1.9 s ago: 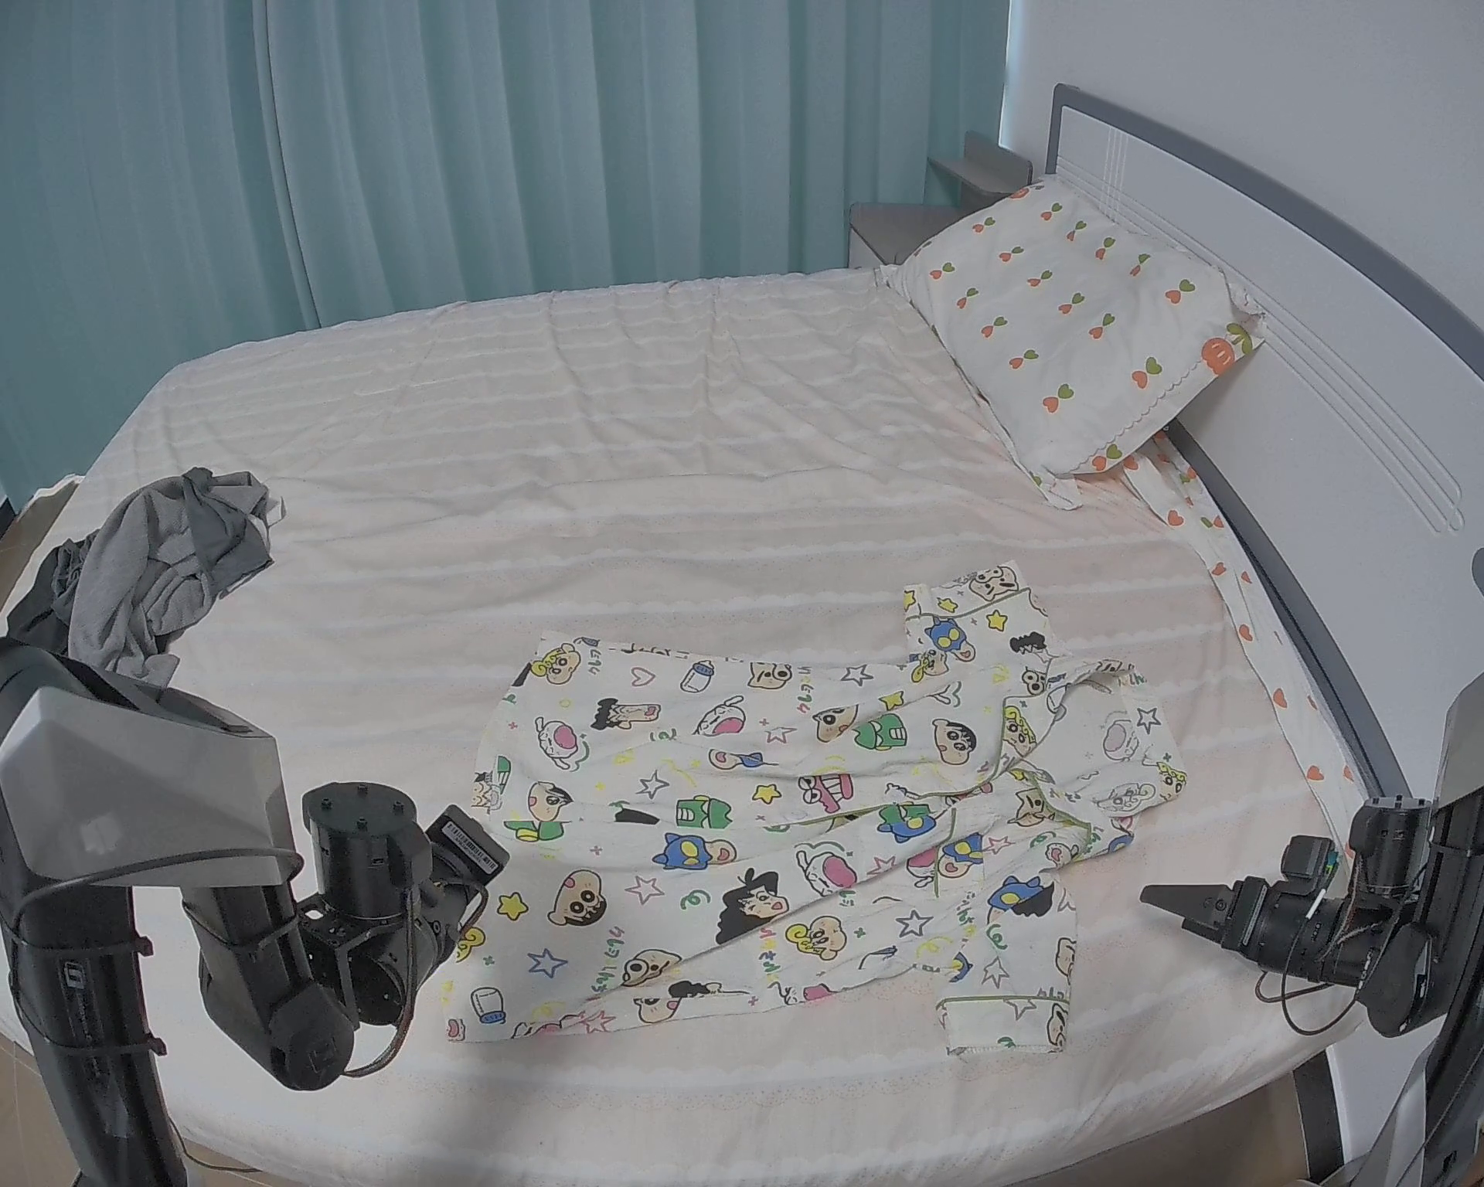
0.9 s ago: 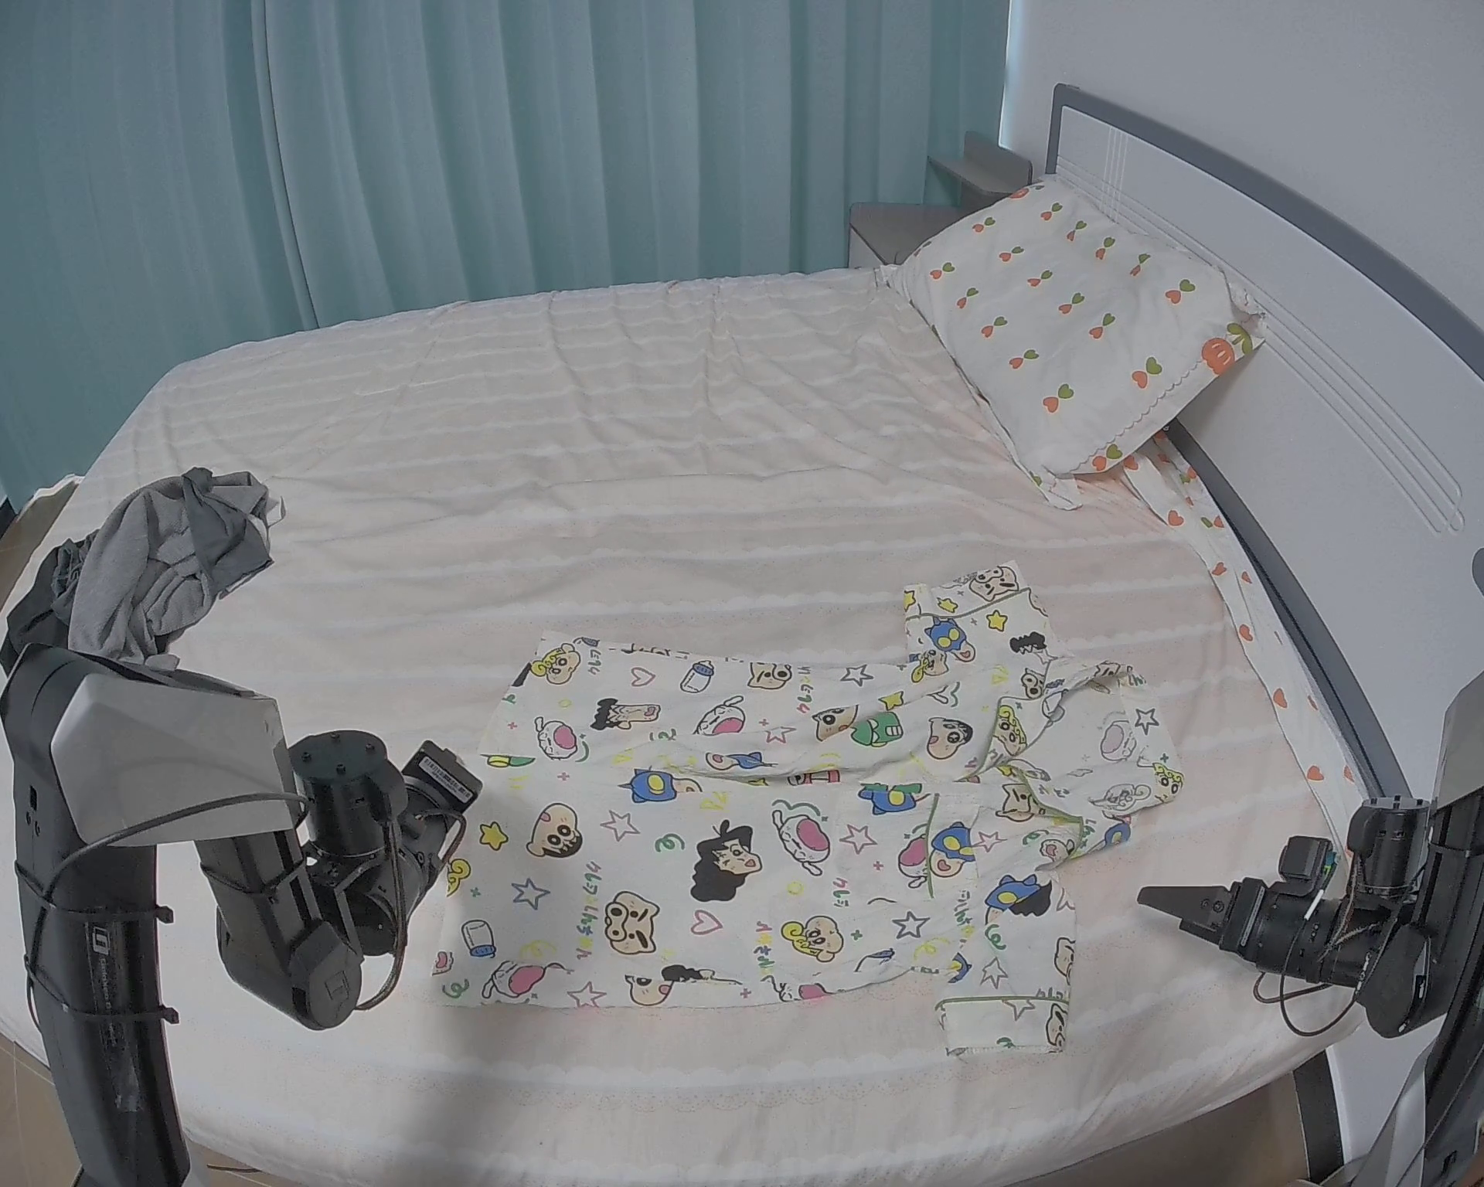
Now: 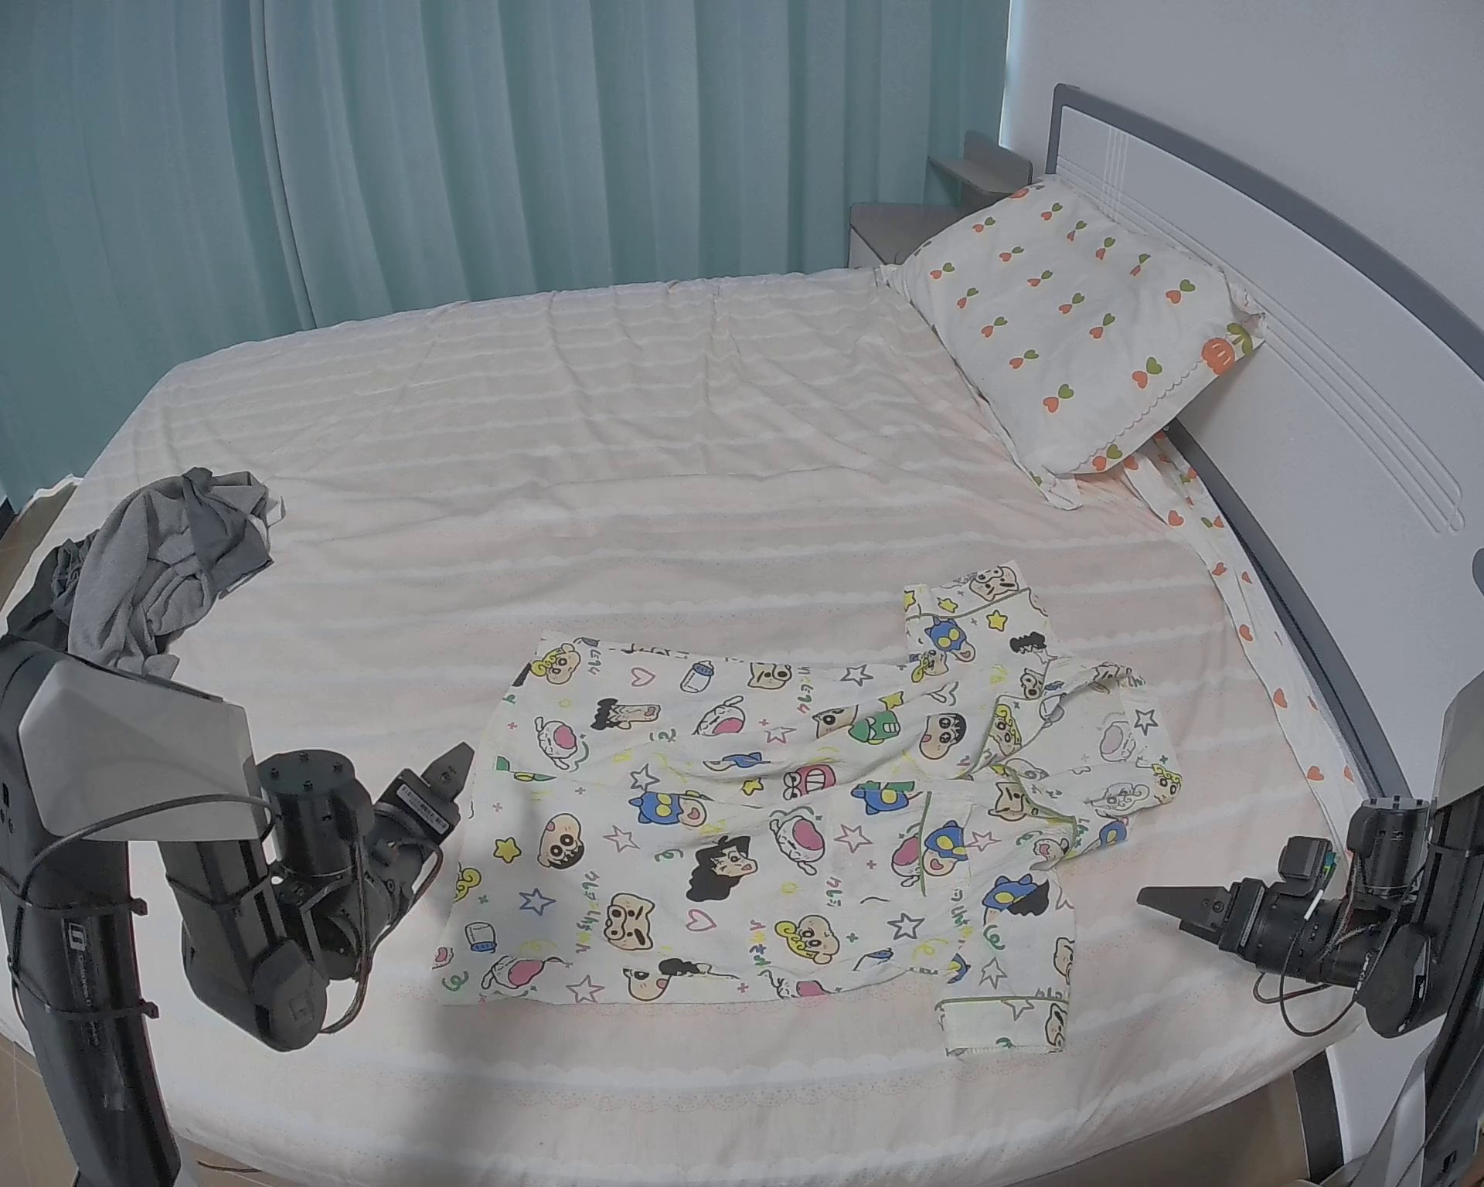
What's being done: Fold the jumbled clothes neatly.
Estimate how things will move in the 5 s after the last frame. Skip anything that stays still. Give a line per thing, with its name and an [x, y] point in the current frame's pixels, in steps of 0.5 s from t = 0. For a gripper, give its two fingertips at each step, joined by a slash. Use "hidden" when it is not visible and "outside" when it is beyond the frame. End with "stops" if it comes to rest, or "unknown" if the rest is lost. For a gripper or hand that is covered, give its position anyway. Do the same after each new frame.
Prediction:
white cartoon-print pajama shirt: [821, 814] [819, 783] [817, 742] [816, 728] [818, 731] [821, 735] [824, 740] [828, 745] stops
robot's left gripper: [405, 833]/[466, 764] [429, 891]/[494, 821] [431, 902]/[497, 833] [441, 915]/[509, 849] [442, 916]/[510, 850] [435, 932]/[512, 875] [436, 927]/[504, 864] [444, 913]/[509, 849] [465, 906]/[533, 847] [488, 890]/[528, 858] [487, 892]/[490, 890]
robot's right gripper: [1145, 896]/[1185, 924] [1125, 925]/[1173, 934] [1049, 907]/[1101, 919] [999, 912]/[1049, 921] [1025, 932]/[1028, 933] [1070, 934]/[1072, 934] [1102, 978]/[1105, 978] [1120, 1013]/[1123, 1013] stops

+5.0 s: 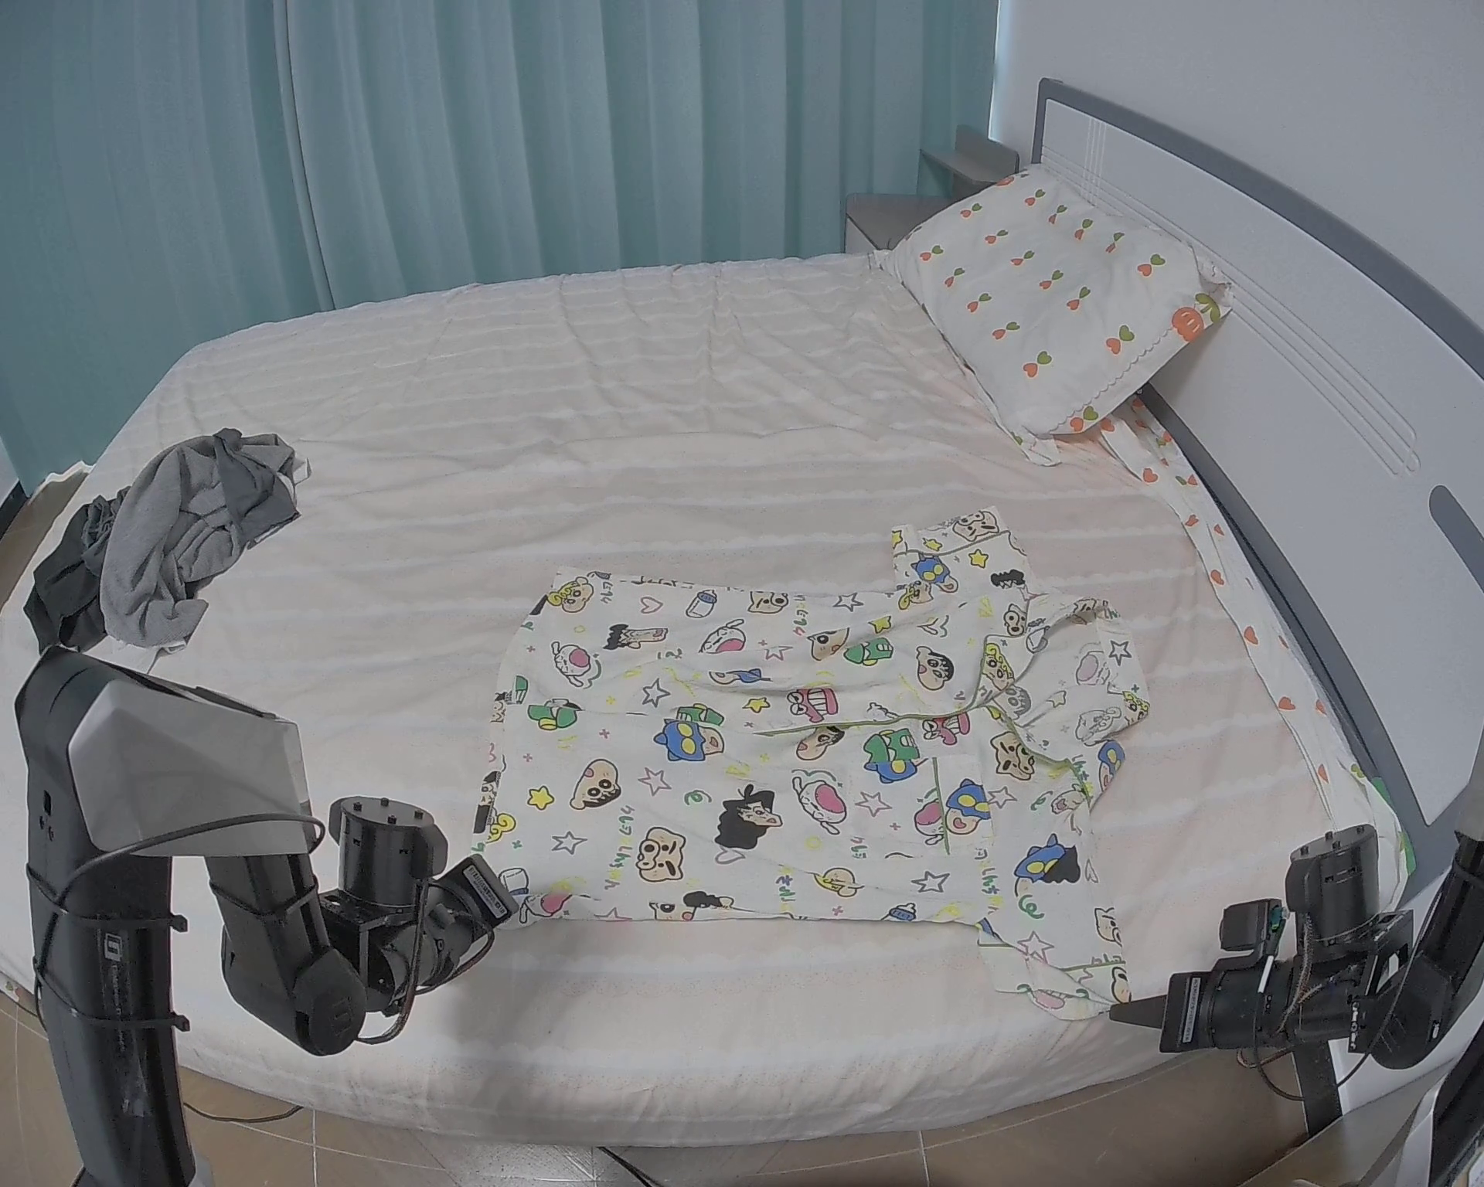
white cartoon-print pajama shirt: [832, 751] [826, 769] [821, 778] [819, 781] [819, 781] [819, 781] [819, 781] [819, 783] [824, 791] stops
robot's left gripper: [487, 892]/[490, 890] [461, 937]/[465, 935] [445, 975]/[449, 973] [450, 962]/[454, 960] [451, 960]/[455, 958] [450, 961]/[454, 959] [449, 956]/[453, 954] [449, 961]/[452, 959] [454, 986]/[459, 985] [443, 1008]/[478, 995] [381, 942]/[464, 891]
robot's right gripper: [1115, 1010]/[1118, 1010] [1130, 1042]/[1133, 1042] [1133, 1044]/[1136, 1043] [1078, 993]/[1142, 984] [1012, 997]/[1077, 984] [1045, 968]/[1107, 965] [1034, 959]/[1082, 959] [1082, 974]/[1084, 974] [1104, 1010]/[1107, 1010] [1100, 1029]/[1132, 1024] [1128, 964]/[1170, 964]

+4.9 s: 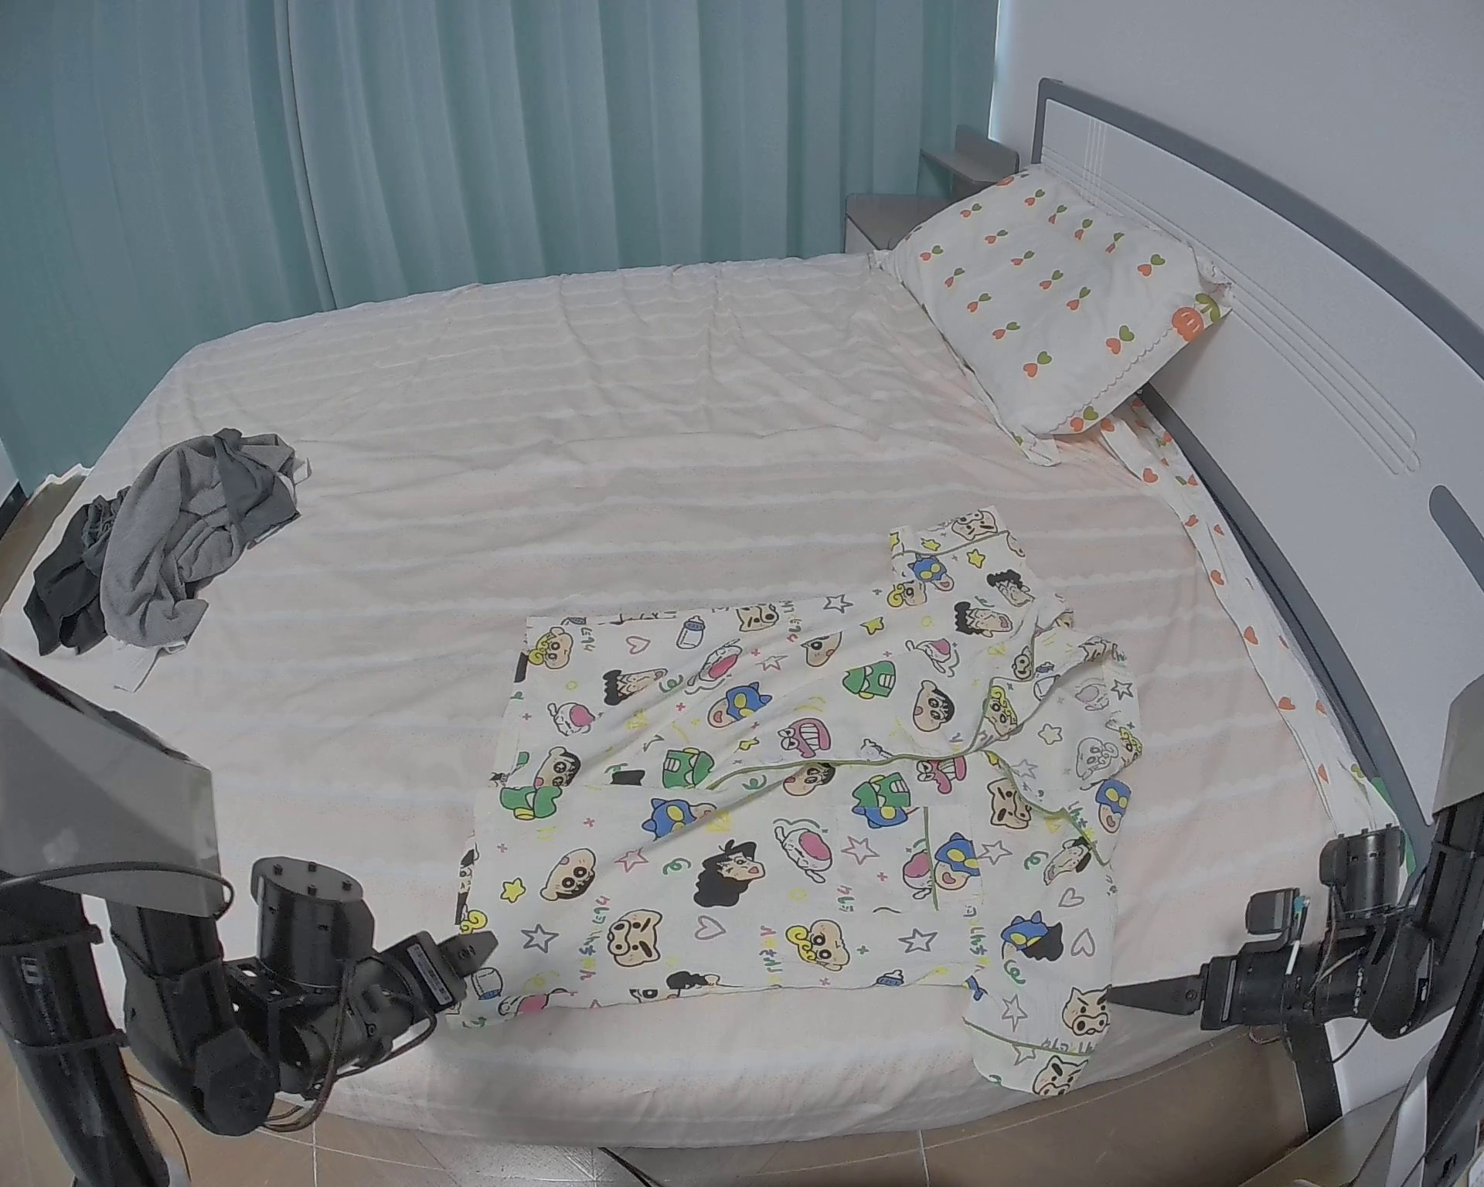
white cartoon-print pajama shirt: [826, 802] [826, 802] [826, 814] [828, 883] [828, 895] [869, 897] [913, 898] stops
robot's left gripper: [395, 974]/[482, 929] [318, 802]/[377, 722] [341, 788]/[397, 709] [332, 783]/[413, 742] [328, 808]/[403, 756] [339, 814]/[415, 764] [417, 757]/[496, 711] [554, 746]/[631, 701] [583, 780]/[663, 741] [588, 796]/[669, 758] [584, 799]/[665, 762]
robot's right gripper: [1114, 987]/[1162, 983] [1165, 925]/[1190, 932] [1169, 923]/[1193, 930] [1176, 913]/[1200, 918] [1172, 922]/[1196, 927] [1170, 925]/[1194, 930] [1162, 937]/[1188, 938] [1153, 949]/[1179, 949] stops

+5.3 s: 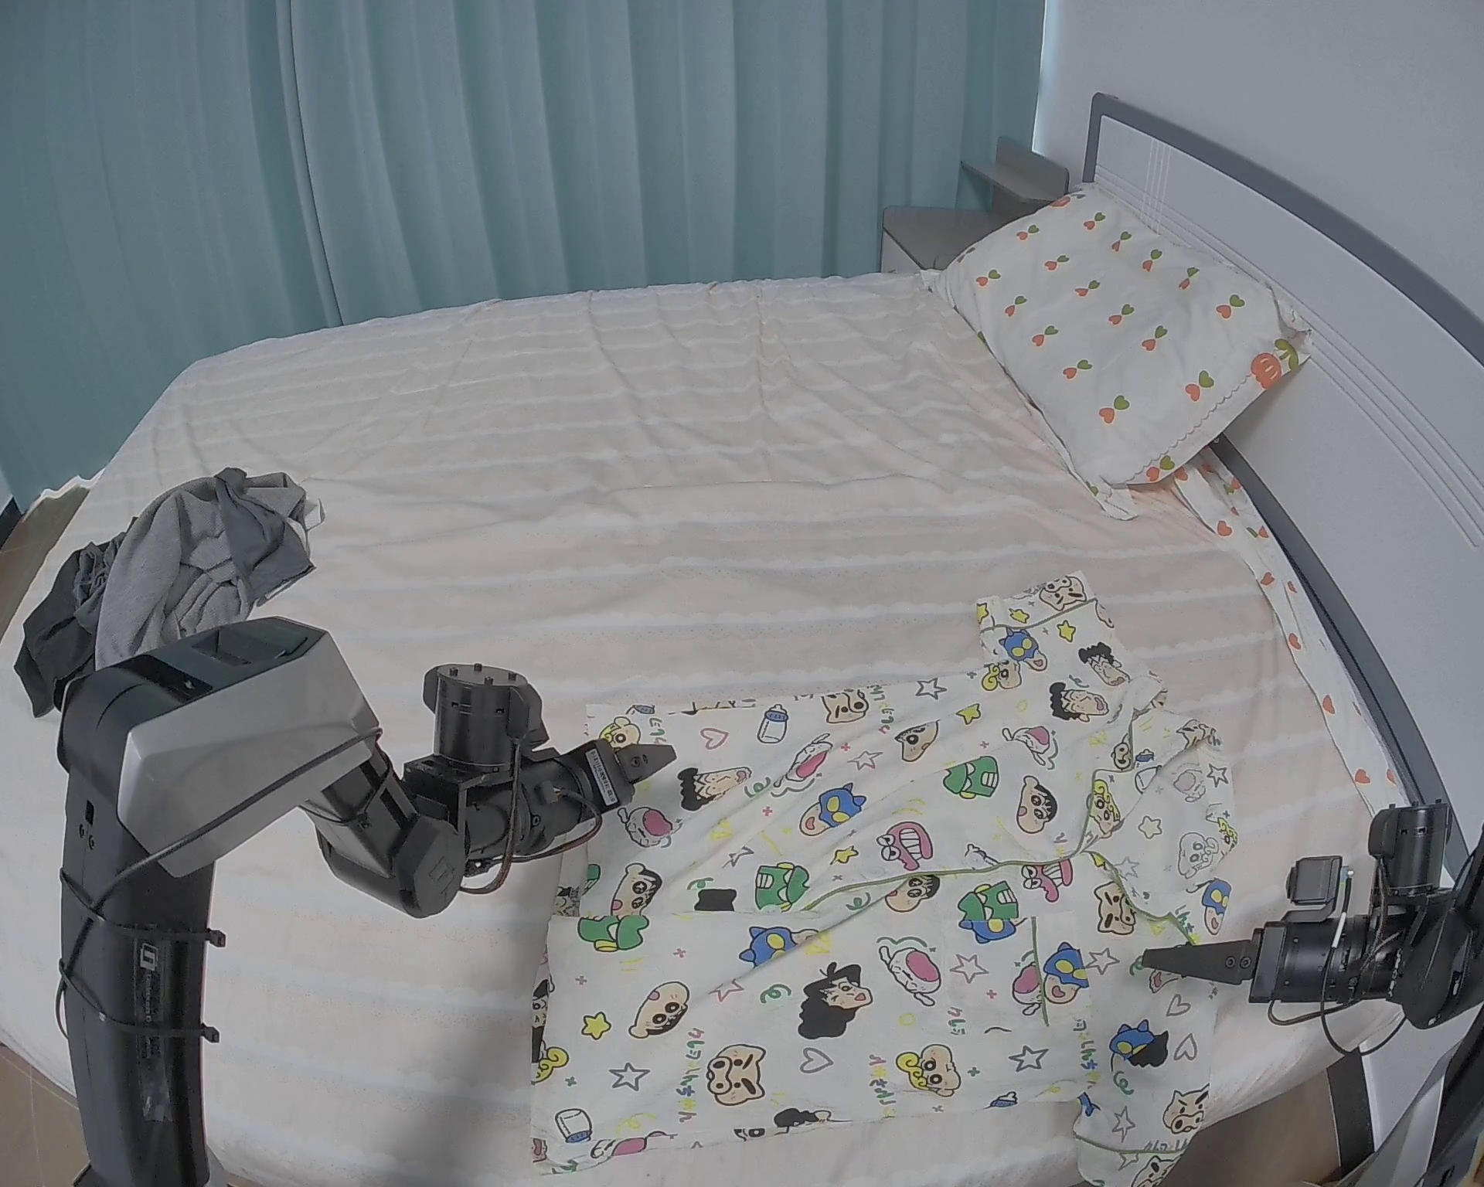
robot's left gripper: [588, 791]/[669, 755] [620, 768]/[623, 766] [587, 702]/[590, 701] [573, 652]/[576, 650] [577, 633]/[580, 631] [546, 673]/[588, 652] [530, 782]/[617, 738] [586, 843]/[667, 784] [593, 841]/[667, 777] [603, 839]/[673, 771] [611, 811]/[615, 808]

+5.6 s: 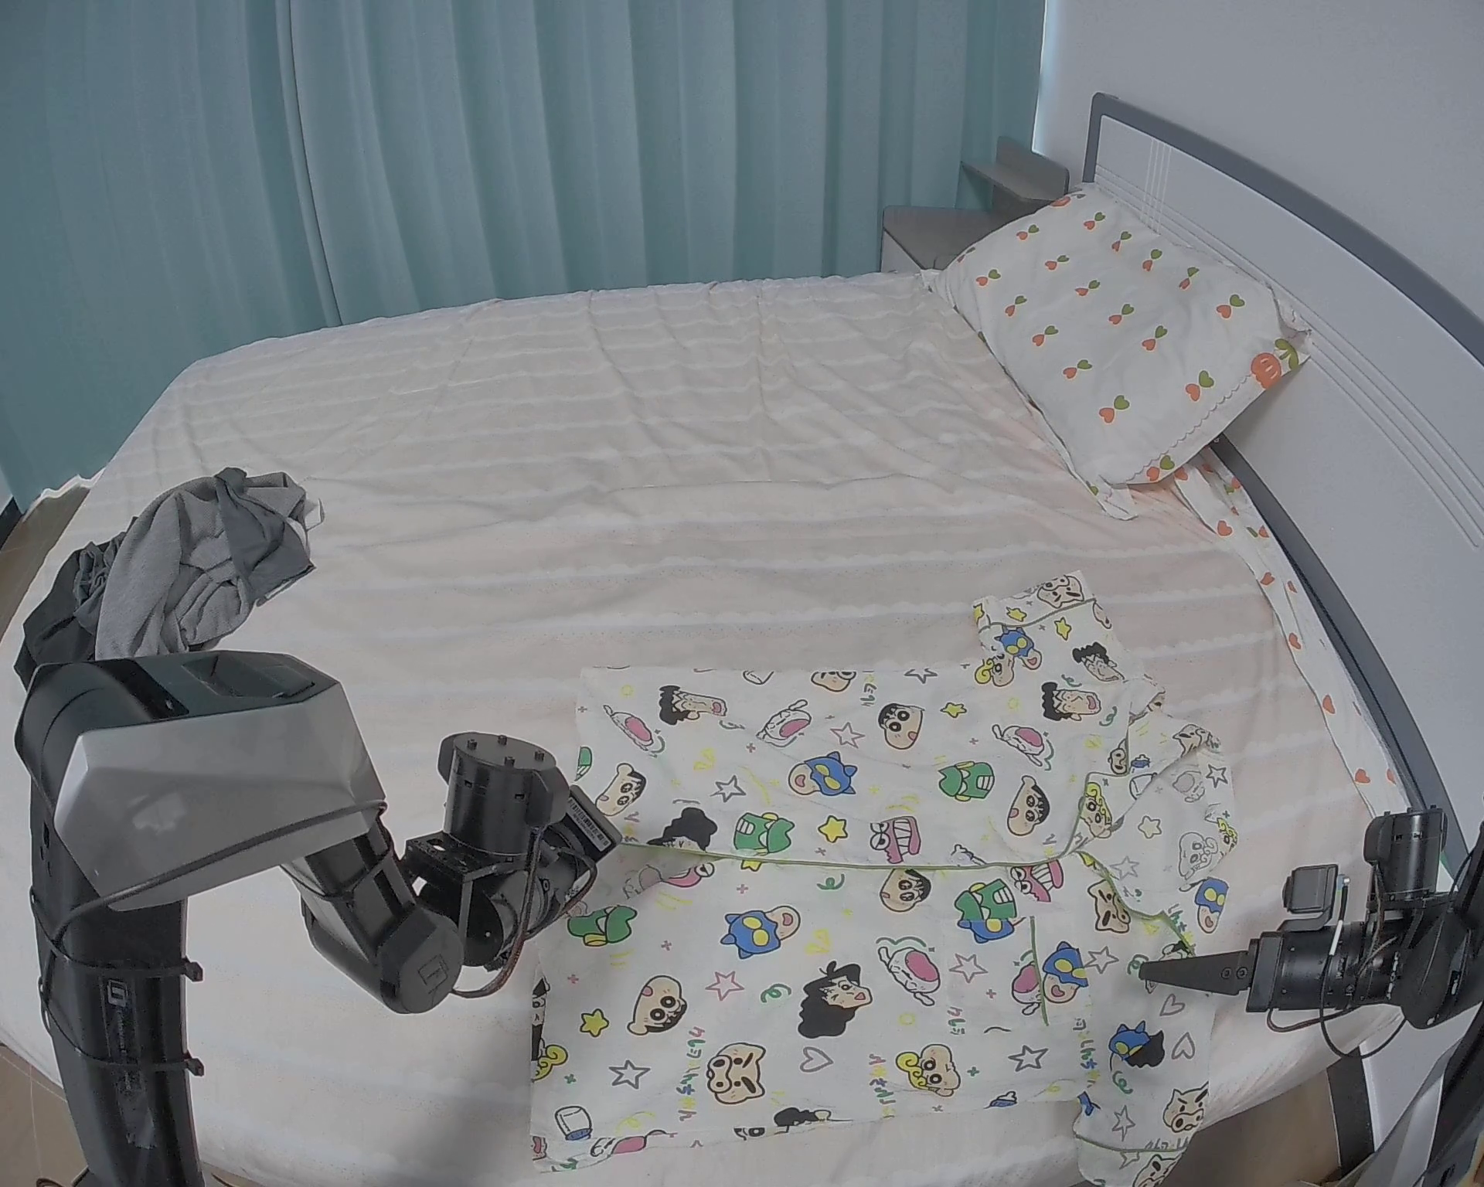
white cartoon-print pajama shirt: [907, 890] [906, 891] [905, 892] [901, 862] [896, 811] [890, 760] [888, 742] stops
robot's left gripper: [586, 829]/[589, 826] [579, 862]/[582, 859] [573, 885]/[589, 873] [516, 904]/[596, 834] [521, 972]/[592, 896] [543, 1030]/[626, 966] [550, 1013]/[634, 949] [561, 965]/[632, 891] [588, 945]/[599, 935] [565, 936]/[568, 933] [542, 927]/[545, 924]
robot's right gripper: [1144, 969]/[1172, 967] [1144, 969]/[1172, 967] [1144, 969]/[1172, 966] [1148, 964]/[1177, 960] [1161, 961]/[1196, 949] [1158, 965]/[1194, 954] [1156, 968]/[1191, 958] [1152, 973]/[1186, 963] [1148, 978]/[1183, 968] [1149, 960]/[1199, 948] [1123, 993]/[1166, 982]

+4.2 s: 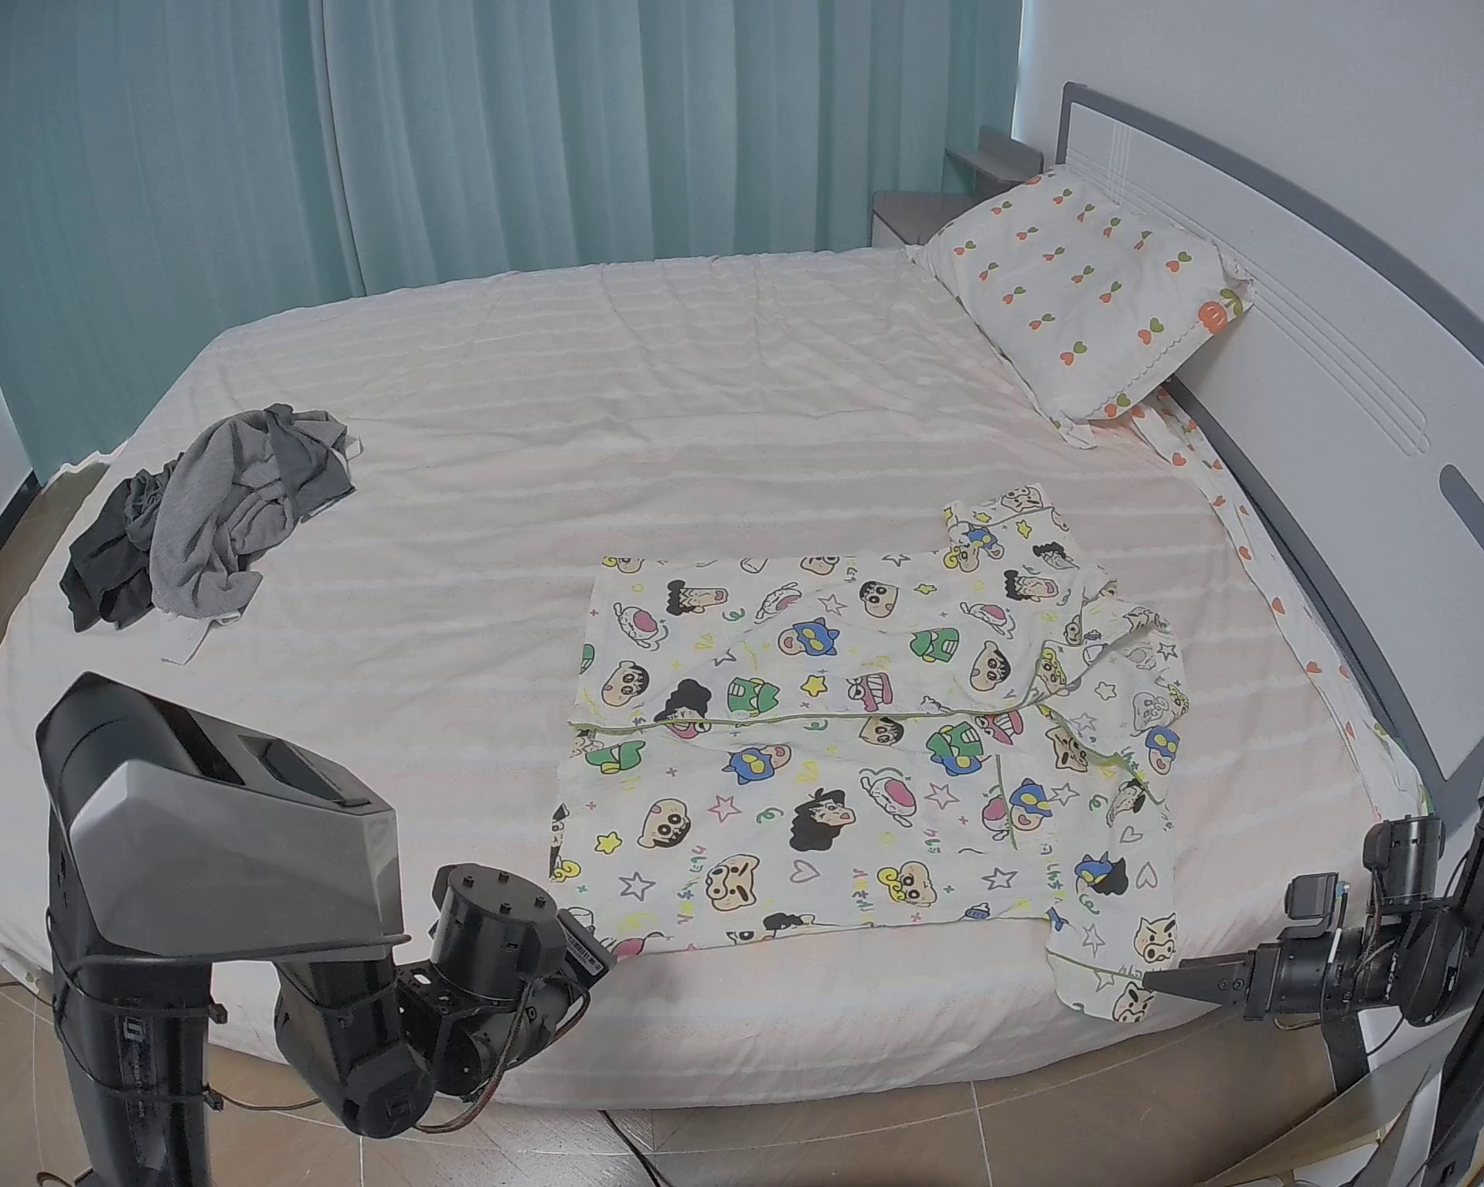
white cartoon-print pajama shirt: [888, 742] [883, 742] [879, 742] [879, 742] [879, 742] [881, 744] [883, 759] [885, 778] stops
robot's left gripper: [580, 949]/[583, 947] [554, 931]/[556, 928] [542, 927]/[544, 924] [545, 930]/[548, 927] [547, 934]/[550, 931] [547, 940]/[550, 937] [551, 967]/[554, 965] [550, 999]/[554, 998] [553, 1044]/[557, 1042] [552, 1006]/[556, 1005] [572, 882]/[576, 880]
robot's right gripper: [1147, 976]/[1184, 965] [1140, 979]/[1191, 969] [1115, 997]/[1159, 984] [1091, 992]/[1133, 979] [1099, 979]/[1103, 978] [1129, 985]/[1131, 984] [1149, 1003]/[1152, 1002] [1158, 1036]/[1160, 1036] [1164, 1063]/[1166, 1063] [1189, 991]/[1190, 991] [1211, 890]/[1212, 889]

